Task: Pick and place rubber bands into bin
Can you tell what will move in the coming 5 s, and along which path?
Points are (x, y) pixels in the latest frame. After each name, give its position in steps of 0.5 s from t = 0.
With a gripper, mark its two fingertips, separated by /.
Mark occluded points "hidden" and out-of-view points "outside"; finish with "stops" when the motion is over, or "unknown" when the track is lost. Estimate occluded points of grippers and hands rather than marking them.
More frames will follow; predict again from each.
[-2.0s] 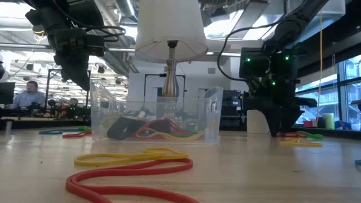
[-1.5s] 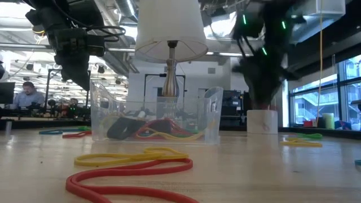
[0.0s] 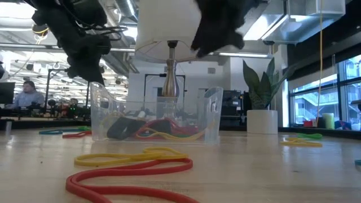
green rubber band: hidden hidden hidden hidden (120, 56) (135, 73) (134, 114) (131, 124) stops
robot's left gripper: (103, 88)/(104, 87) (113, 110)/(118, 109) (114, 131)/(119, 132) (101, 119)/(101, 119) (114, 63)/(114, 63) (146, 71)/(146, 71) (134, 93)/(141, 91) (137, 46)/(140, 43) (104, 52)/(104, 51) (82, 59)/(82, 59) (80, 56)/(80, 56)
robot's right gripper: (192, 51)/(197, 58) (245, 73)/(249, 79) (232, 64)/(236, 70) (252, 84)/(254, 87) (292, 100)/(292, 101) (300, 91)/(300, 92) (303, 88)/(303, 89) (299, 89)/(298, 89) (295, 77)/(295, 77) outside outside

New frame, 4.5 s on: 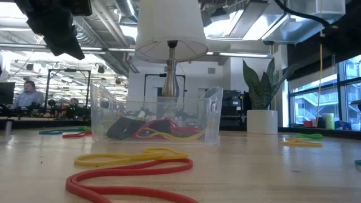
teal rubber band: hidden hidden hidden hidden (285, 44) (186, 73) (185, 107) (186, 129) stops
robot's left gripper: (82, 59)/(82, 59) (80, 56)/(80, 56) (88, 47)/(88, 47) (86, 45)/(86, 45) (87, 45)/(87, 45) (87, 45)/(86, 45) (87, 45)/(86, 45) (93, 48)/(93, 47) (92, 68)/(92, 63) (79, 103)/(85, 102) (53, 132)/(61, 134)
robot's right gripper: outside outside outside outside (267, 23)/(267, 23) (178, 63)/(179, 63) (182, 93)/(189, 95) (200, 67)/(206, 71) (282, 72)/(283, 75) (294, 89)/(294, 92) (294, 89)/(293, 91)

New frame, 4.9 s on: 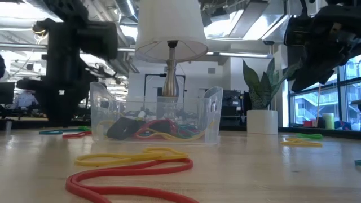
long teal rubber band: (61, 131) (57, 131) (59, 132) (59, 132) (58, 132) (55, 132) (78, 93) (143, 62) (162, 100) (168, 119) (168, 127)
robot's left gripper: (57, 128)/(65, 129) (53, 128)/(53, 128) (74, 65)/(74, 65) (49, 103)/(58, 104) (35, 132)/(49, 133) (37, 134)/(37, 134) (88, 69)/(88, 69) (146, 32)/(146, 32) (154, 81)/(154, 81) (143, 104)/(144, 104) (142, 82)/(152, 78)

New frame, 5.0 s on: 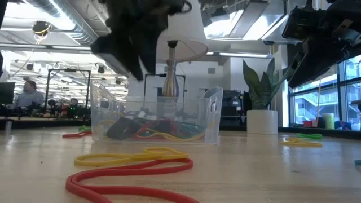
green rubber band: (309, 136) (309, 136) (309, 136) (309, 136) (306, 135) (249, 70) (187, 67) (152, 120) (152, 121) stops
robot's left gripper: (142, 82)/(152, 78) (126, 44)/(126, 44) (111, 59)/(111, 59) (106, 50)/(106, 50) (103, 48)/(103, 48) (103, 48)/(103, 48) (106, 50)/(106, 50) (106, 50)/(106, 50) (107, 59)/(107, 59) (105, 85)/(112, 81) (91, 112)/(101, 111)
robot's right gripper: (291, 84)/(290, 86) (271, 73)/(270, 76) (280, 100)/(283, 101) (296, 132)/(302, 131) (298, 140)/(298, 140) (236, 69)/(237, 69) (172, 62)/(174, 63) (167, 83)/(176, 88) (218, 64)/(223, 67) (279, 90)/(282, 92) (299, 91)/(299, 92)

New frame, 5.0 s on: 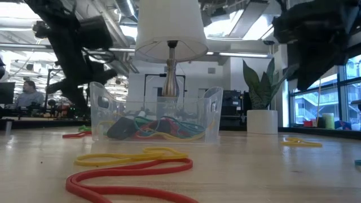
green rubber band: (90, 129) (90, 128) (100, 112) (146, 83) (167, 96) (169, 132) stops
robot's left gripper: (91, 112)/(101, 111) (76, 134)/(87, 134) (98, 113)/(98, 113) (153, 60)/(153, 60) (170, 98)/(170, 98) (171, 84)/(176, 78) (170, 42)/(171, 41) (126, 39)/(126, 39) (72, 51)/(72, 51) (52, 43)/(52, 43) (40, 39)/(40, 39)
robot's right gripper: (299, 91)/(299, 92) (310, 63)/(310, 63) (308, 67)/(308, 67) (313, 105)/(313, 105) (313, 104)/(313, 104) (313, 102)/(313, 102) (306, 93)/(306, 93) (288, 70)/(288, 70) (359, 97)/(360, 97) outside outside

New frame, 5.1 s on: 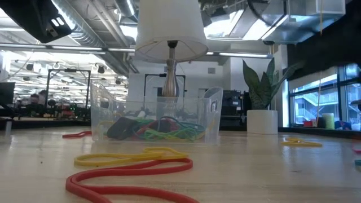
red rubber band: (179, 128) (179, 128) (179, 128) (179, 128) (179, 128) (179, 128) (179, 128) (181, 128) (188, 128) stops
green rubber band: (131, 124) (131, 124) (131, 124) (131, 124) (131, 124) (131, 124) (131, 124) (133, 124) (140, 124) stops
teal rubber band: (186, 130) (186, 130) (186, 130) (186, 130) (186, 130) (186, 130) (186, 130) (188, 130) (195, 131) stops
long teal rubber band: (168, 127) (168, 127) (168, 127) (168, 127) (168, 127) (168, 127) (168, 127) (170, 127) (176, 128) stops
green rubber band: (150, 123) (150, 123) (150, 123) (150, 123) (150, 123) (150, 123) (150, 123) (152, 123) (158, 123) stops
green rubber band: (170, 134) (170, 134) (170, 134) (170, 134) (170, 134) (170, 134) (170, 134) (172, 134) (179, 134) stops
red rubber band: (358, 145) (262, 18) (177, 83) (184, 99) (180, 125) (180, 125) (180, 125) (182, 125) (188, 125) stops
clear plastic bin: (156, 117) (156, 117) (156, 117) (156, 117) (156, 117) (156, 117) (156, 117) (158, 117) (165, 118) stops
robot's left gripper: (40, 39)/(40, 39) (46, 40)/(46, 40) (51, 41)/(51, 41) (53, 41)/(53, 41) (64, 43)/(64, 43) (72, 59)/(72, 59) (92, 73)/(93, 70) (84, 115)/(87, 118) (76, 138)/(82, 139) (82, 124)/(82, 124) (78, 124)/(83, 125)
robot's right gripper: outside (252, 25)/(253, 25) (179, 66)/(180, 66) (179, 84)/(191, 88) (175, 74)/(196, 82) (259, 52)/(270, 53) (317, 87)/(324, 94) (325, 95)/(327, 100) (332, 101)/(331, 103) stops

